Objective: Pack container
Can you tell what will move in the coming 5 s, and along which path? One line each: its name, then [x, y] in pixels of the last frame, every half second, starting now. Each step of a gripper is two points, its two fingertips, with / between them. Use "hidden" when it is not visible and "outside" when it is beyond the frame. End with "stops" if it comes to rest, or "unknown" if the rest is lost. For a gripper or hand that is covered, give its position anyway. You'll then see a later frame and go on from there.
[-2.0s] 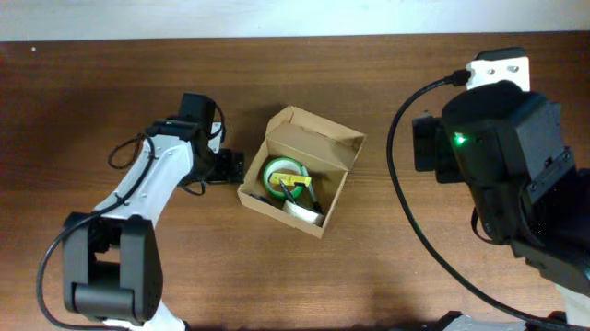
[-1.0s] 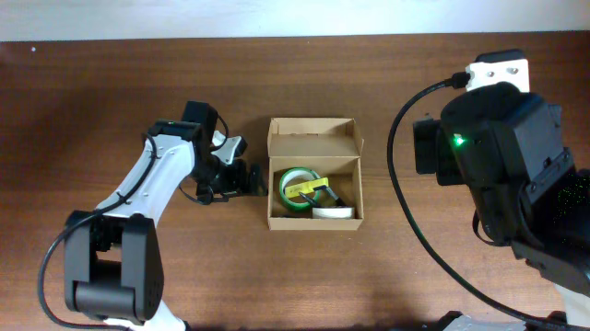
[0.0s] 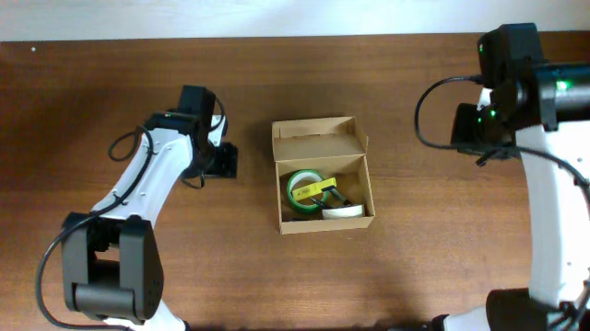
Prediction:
robot's left gripper: [207, 173]/[233, 172] [225, 151]/[225, 151] [236, 137]/[236, 137] [255, 153]/[255, 153] [262, 145]/[262, 145] [273, 144]/[273, 144] [282, 147]/[282, 147] [289, 145]/[289, 145] [291, 143]/[291, 143] [290, 143]/[290, 143] [284, 143]/[284, 143]
robot's right gripper: [468, 145]/[478, 146] [465, 128]/[465, 128] [421, 143]/[421, 143] [426, 149]/[426, 149] [403, 167]/[403, 167] [367, 164]/[367, 164] [355, 168]/[355, 168] [362, 171]/[362, 171] [385, 148]/[385, 148] [392, 142]/[392, 142] [417, 142]/[417, 142]

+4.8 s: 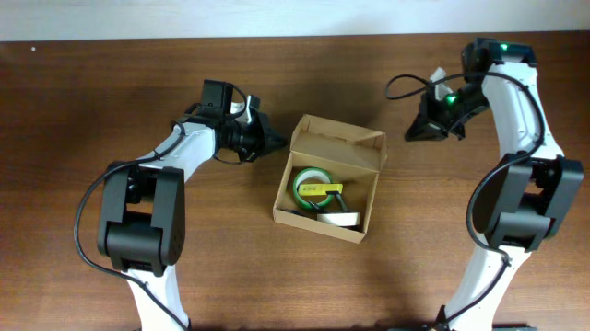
cardboard box with hinged lid: [331, 179] [331, 179] [329, 175] [323, 170] [319, 169] [327, 167] [330, 166] [329, 171] [329, 175] [329, 181] [329, 197]
green tape roll: [313, 188] [313, 188] [312, 189] [307, 191] [303, 196] [308, 195] [309, 196] [309, 198] [310, 200] [310, 200] hidden
robot's left gripper: [286, 142]/[286, 142] [281, 146]/[281, 146] [280, 146]/[280, 146] [280, 143]/[280, 143] [286, 143]/[286, 143] [297, 130]/[297, 130] [303, 130]/[303, 130] [303, 130]/[303, 130] [304, 130]/[304, 130] [305, 132]/[305, 132] [333, 157]/[333, 157]
robot's right gripper: [408, 138]/[408, 138] [408, 169]/[408, 169] [383, 170]/[383, 170] [338, 153]/[338, 153] [346, 167]/[346, 167] [360, 168]/[360, 168] [360, 165]/[360, 165] [382, 151]/[382, 151] [385, 143]/[385, 143] [390, 121]/[390, 122] [399, 124]/[399, 125]

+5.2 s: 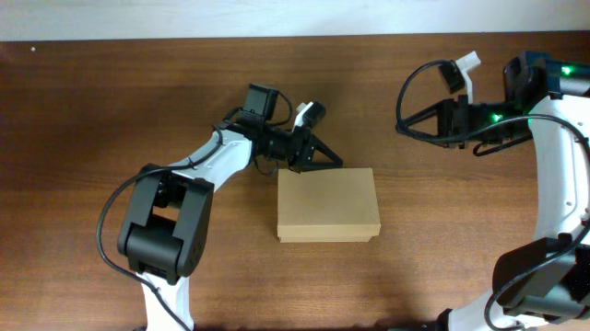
robot's left gripper: [342, 163]/[342, 163] [332, 126]/[336, 135] [197, 102]/[238, 107] [71, 142]/[142, 126] [70, 149]/[140, 132] [73, 155]/[143, 139] stops
robot's right gripper: [400, 128]/[400, 128] [408, 127]/[412, 128] [381, 167]/[391, 164] [362, 197]/[370, 194] [365, 214]/[366, 214] [364, 213]/[364, 213] [312, 213]/[316, 210] [304, 219]/[305, 219] [305, 207]/[305, 207] [384, 126]/[388, 125] [575, 170]/outside

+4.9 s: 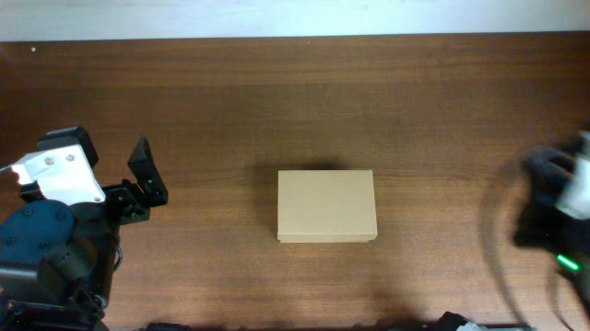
robot's left gripper: [72, 156]/[144, 141] [70, 151]/[141, 136] [69, 151]/[141, 135] [76, 164]/[146, 149] [83, 182]/[152, 168] [87, 197]/[155, 184] [90, 214]/[157, 201] stops
robot's right gripper: [531, 156]/[544, 156] outside outside outside outside outside outside [510, 198]/[577, 203] [446, 190]/[496, 195] [434, 198]/[479, 204] [436, 197]/[481, 205]

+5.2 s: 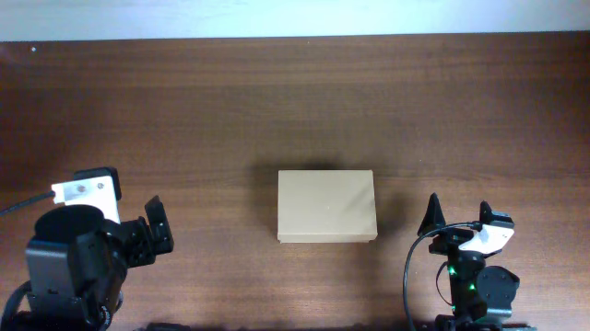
robot's left gripper: [90, 214]/[157, 202] [90, 214]/[157, 202] [112, 123]/[175, 116] [157, 184]/[208, 184] [160, 207]/[208, 205] [155, 215]/[202, 210] stops

